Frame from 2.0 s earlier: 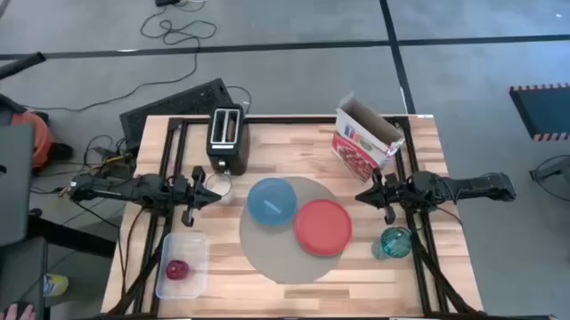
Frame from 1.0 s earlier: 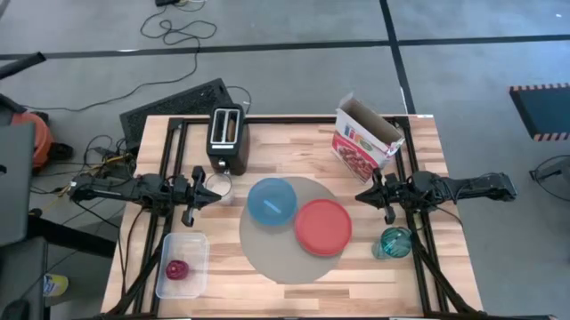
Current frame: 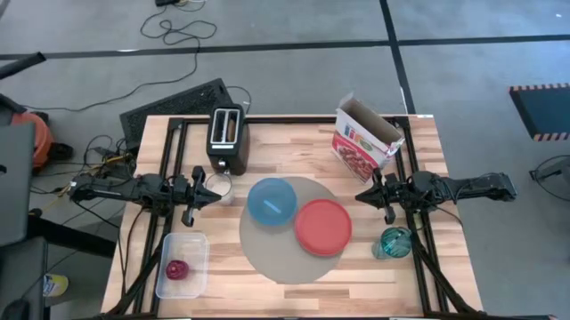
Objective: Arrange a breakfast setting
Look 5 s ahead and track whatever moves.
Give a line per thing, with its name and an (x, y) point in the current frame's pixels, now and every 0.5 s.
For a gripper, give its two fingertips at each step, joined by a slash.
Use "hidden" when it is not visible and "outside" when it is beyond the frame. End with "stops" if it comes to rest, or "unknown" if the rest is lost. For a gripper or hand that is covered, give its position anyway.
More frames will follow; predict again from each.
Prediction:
robot's left gripper: (222, 199)/(221, 199) (221, 198)/(221, 198) (217, 187)/(217, 187) (216, 183)/(216, 183) (217, 178)/(217, 178) (231, 179)/(231, 179) (257, 178)/(257, 179) (292, 167)/(293, 168) (334, 142)/(335, 146) (355, 120)/(359, 136) (352, 115)/(353, 132)

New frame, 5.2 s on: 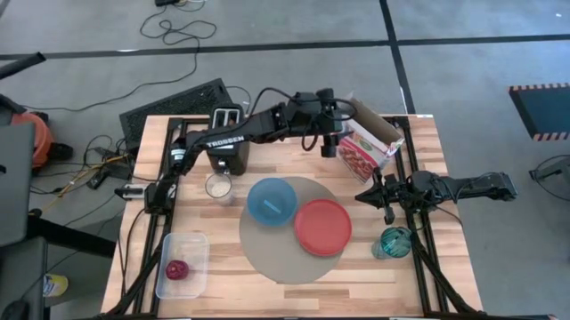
Life cereal box: (364, 140) (364, 140) (366, 139) (365, 142) (366, 146) (368, 146) (370, 146) (362, 143) (347, 138) (340, 144) (335, 148)
robot's left gripper: (351, 113)/(352, 130) (350, 113)/(350, 129) (353, 111)/(353, 126) (350, 127)/(350, 139) (350, 130)/(349, 141) (352, 130)/(351, 141) (353, 134)/(353, 139) (350, 135)/(350, 135) (332, 126)/(332, 126) (329, 131)/(329, 131) (318, 136)/(318, 136)
robot's right gripper: (355, 199)/(355, 197) (355, 199)/(355, 197) (355, 198)/(355, 197) (355, 198)/(355, 197) (355, 198)/(355, 197) (355, 198)/(355, 197) (355, 198)/(355, 197) (356, 198)/(356, 197) (359, 194)/(359, 192) (358, 185)/(358, 175) (361, 171)/(365, 158)

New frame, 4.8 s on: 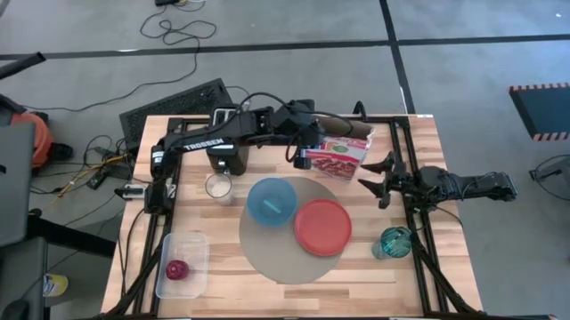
Life cereal box: (336, 148) (334, 147) (333, 147) (333, 148) (332, 148) (334, 148) (336, 148) (335, 157) (333, 162) (333, 165) (328, 170)
robot's left gripper: (322, 135)/(322, 135) (318, 138)/(318, 138) (319, 140)/(319, 140) (320, 140)/(320, 140) (319, 135)/(319, 137) (289, 116)/(293, 133) (284, 144)/(288, 159) (289, 158)/(293, 173) (292, 157)/(298, 183) (292, 154)/(301, 178) (299, 157)/(305, 182)
robot's right gripper: (358, 179)/(361, 166) (364, 159)/(372, 147) (352, 162)/(359, 150) (346, 161)/(351, 150) (347, 156)/(347, 155) (348, 153)/(349, 152) (350, 158)/(350, 158) (350, 169)/(350, 169) (349, 170)/(349, 170) (348, 174)/(348, 174) (342, 178)/(342, 178)

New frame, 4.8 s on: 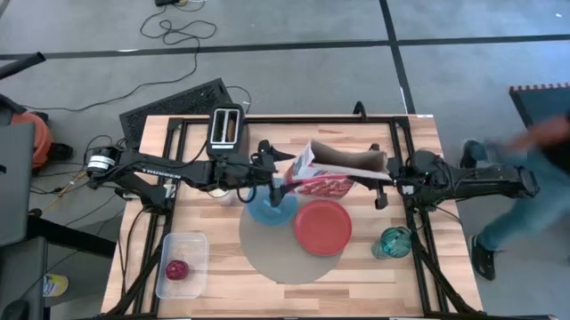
Life cereal box: (333, 169) (322, 172) (316, 171) (316, 163) (317, 162) (272, 139) (270, 134) stops
robot's left gripper: (296, 157)/(303, 182) (300, 158)/(304, 183) (300, 159)/(304, 183) (302, 169)/(302, 174) (300, 170)/(300, 170) (271, 148)/(271, 148) stops
robot's right gripper: (347, 177)/(347, 176) (335, 179)/(335, 178) (327, 177)/(327, 176) (327, 175)/(327, 174) (334, 176)/(333, 167) (345, 178)/(345, 163) (328, 173)/(328, 159) (327, 172)/(328, 154) (318, 180)/(318, 161) (319, 171)/(318, 151) (315, 168)/(314, 148)

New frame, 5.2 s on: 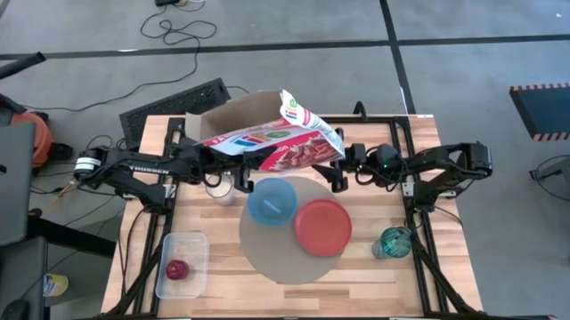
Life cereal box: (272, 132) (271, 135) (272, 134) (273, 135) (277, 136) (294, 143) (310, 145) (319, 153) (324, 161) (328, 167) (330, 172)
robot's left gripper: (275, 149)/(275, 149) (274, 149)/(274, 149) (274, 147)/(274, 147) (275, 147)/(275, 147) (280, 144)/(280, 151) (282, 149)/(282, 165) (272, 150)/(275, 164) (252, 147)/(256, 160) (246, 150)/(250, 163) (244, 150)/(248, 162) (244, 155)/(247, 167)
robot's right gripper: (314, 162)/(313, 142) (314, 168)/(312, 147) (308, 168)/(306, 146) (307, 163)/(306, 148) (314, 163)/(314, 149) (333, 165)/(332, 151) (348, 167)/(347, 154) (359, 173)/(357, 161) (361, 179)/(360, 168) (367, 182)/(366, 172) (369, 186)/(368, 175)

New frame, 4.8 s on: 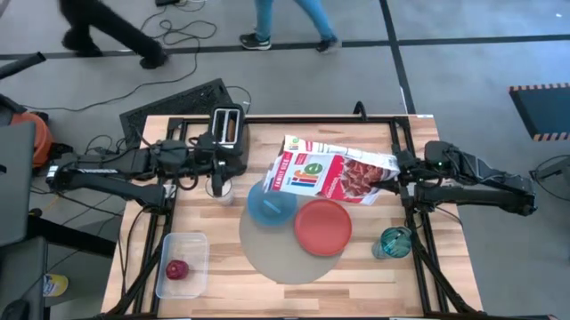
Life cereal box: (330, 171) (330, 174) (332, 176) (330, 180) (327, 181) (322, 182) (318, 180) stops
robot's right gripper: (369, 183)/(367, 173) (370, 187)/(368, 176) (370, 186)/(369, 175) (369, 187)/(368, 177) (367, 185)/(367, 174) (363, 185)/(363, 174) (357, 181)/(357, 170) stops

